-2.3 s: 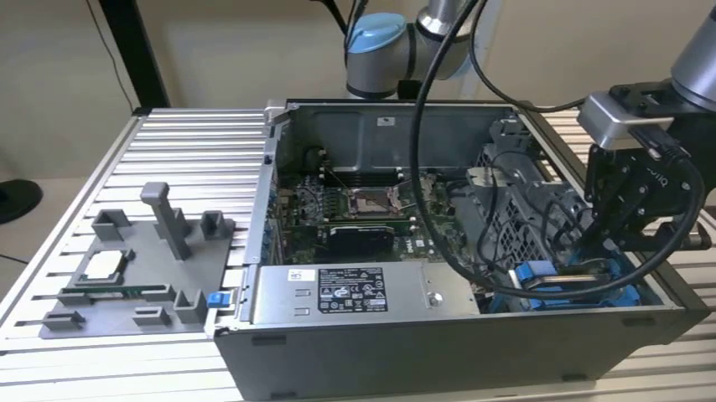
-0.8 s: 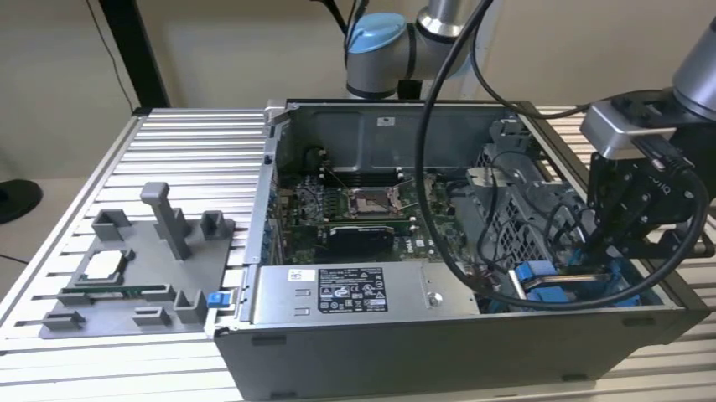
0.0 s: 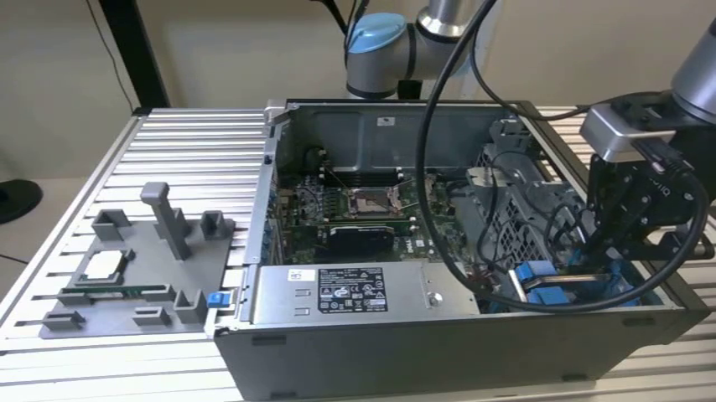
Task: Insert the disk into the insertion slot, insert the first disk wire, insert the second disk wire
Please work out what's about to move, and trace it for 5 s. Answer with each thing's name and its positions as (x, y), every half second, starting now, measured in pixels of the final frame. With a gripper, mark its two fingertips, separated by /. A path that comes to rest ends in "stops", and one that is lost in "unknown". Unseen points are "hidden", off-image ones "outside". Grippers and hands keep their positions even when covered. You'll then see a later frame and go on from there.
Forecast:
gripper: (596, 256)/(596, 256) (594, 255)/(594, 255) (593, 256)/(593, 256) (591, 259)/(591, 259) (587, 265)/(587, 265) (586, 267)/(586, 267) (586, 267)/(586, 267) (571, 230)/(615, 295) (571, 230)/(615, 295) (578, 220)/(624, 285) (586, 208)/(635, 274)

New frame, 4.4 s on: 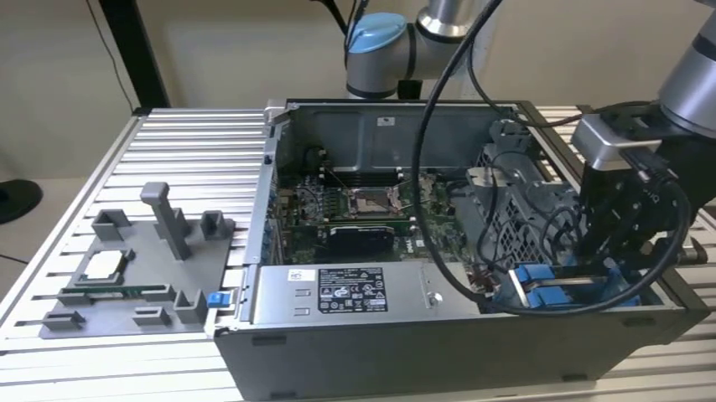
gripper: (576, 223)/(622, 288) (584, 210)/(634, 276) (591, 200)/(643, 266) (599, 188)/(654, 255) (604, 180)/(663, 246) (609, 173)/(670, 239) (610, 172)/(671, 238) (610, 171)/(671, 238) (611, 170)/(672, 236) (617, 176)/(678, 242) (620, 181)/(680, 247)

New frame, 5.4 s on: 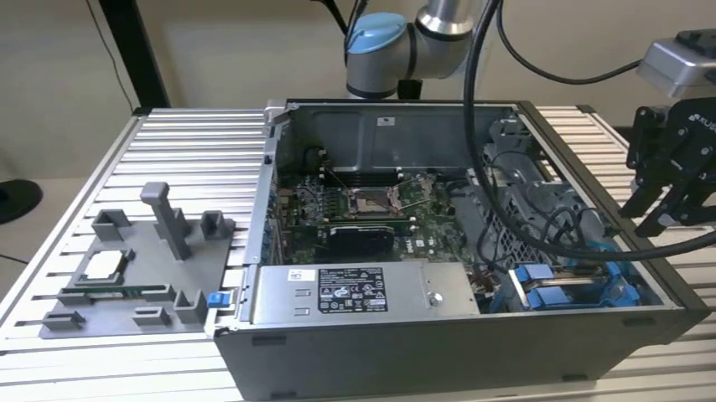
gripper: (620, 184)/(678, 249) (623, 188)/(681, 253) (625, 192)/(682, 256) (621, 195)/(677, 259) (619, 194)/(671, 258) (616, 193)/(666, 257) (615, 193)/(664, 257) (615, 193)/(663, 257) (612, 194)/(658, 258) (609, 192)/(652, 256) (606, 189)/(648, 254)

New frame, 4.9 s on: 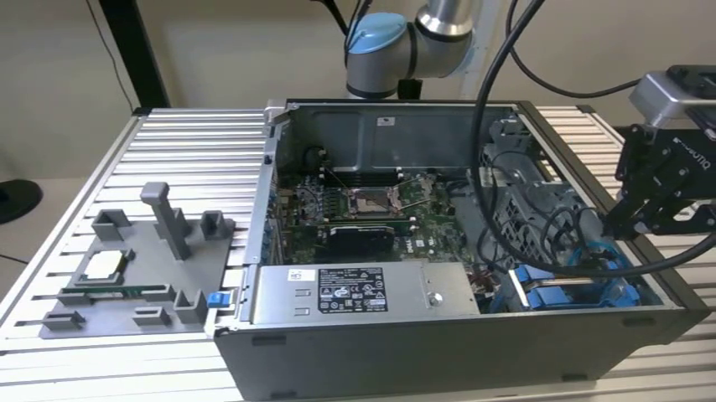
black disk wire: (578, 224) (576, 223) (574, 221) (572, 220) (571, 217) (570, 213) (565, 214) (561, 215) stops
gripper: (607, 190)/(649, 254) (604, 186)/(643, 251) (600, 179)/(635, 245) (607, 215)/(607, 215) (608, 210)/(608, 210) (607, 200)/(607, 200) (592, 200)/(592, 200) (573, 204)/(573, 204) (571, 208)/(571, 208) (581, 211)/(581, 211) (580, 215)/(580, 215)

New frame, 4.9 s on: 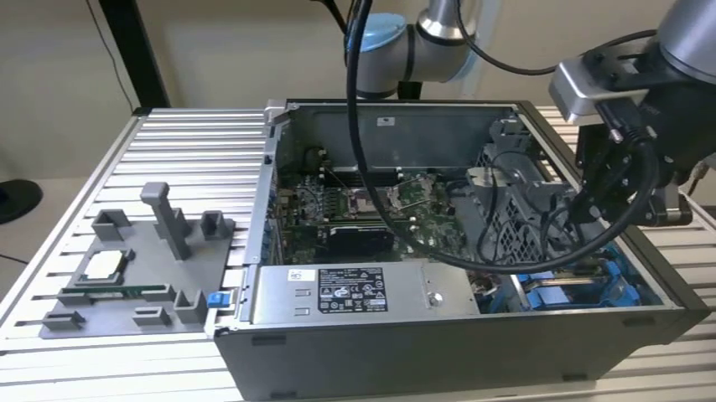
black disk wire: (559, 219) (557, 221) (555, 224) (553, 227) (550, 231) (548, 234) (547, 234) (549, 234) (552, 235) (556, 235) (559, 236)
gripper: (582, 214)/(582, 214) (577, 218)/(577, 218) (575, 223)/(575, 223) (571, 229)/(571, 229) (567, 235)/(567, 235) (561, 241)/(561, 241) (561, 242)/(561, 242) (565, 244)/(565, 244) (570, 249)/(570, 249) (576, 254)/(576, 254) (579, 255)/(579, 255)

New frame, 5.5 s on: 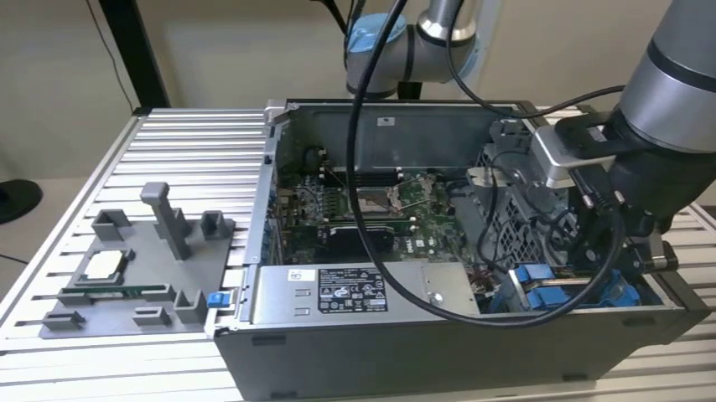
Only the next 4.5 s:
gripper: (582, 256)/(582, 256) (580, 258)/(580, 258) (580, 259)/(580, 259) (580, 258)/(580, 258) (580, 259)/(580, 259) (578, 261)/(578, 261) (577, 263)/(577, 263) (565, 219)/(603, 290) (573, 206)/(613, 278) (582, 190)/(626, 263)

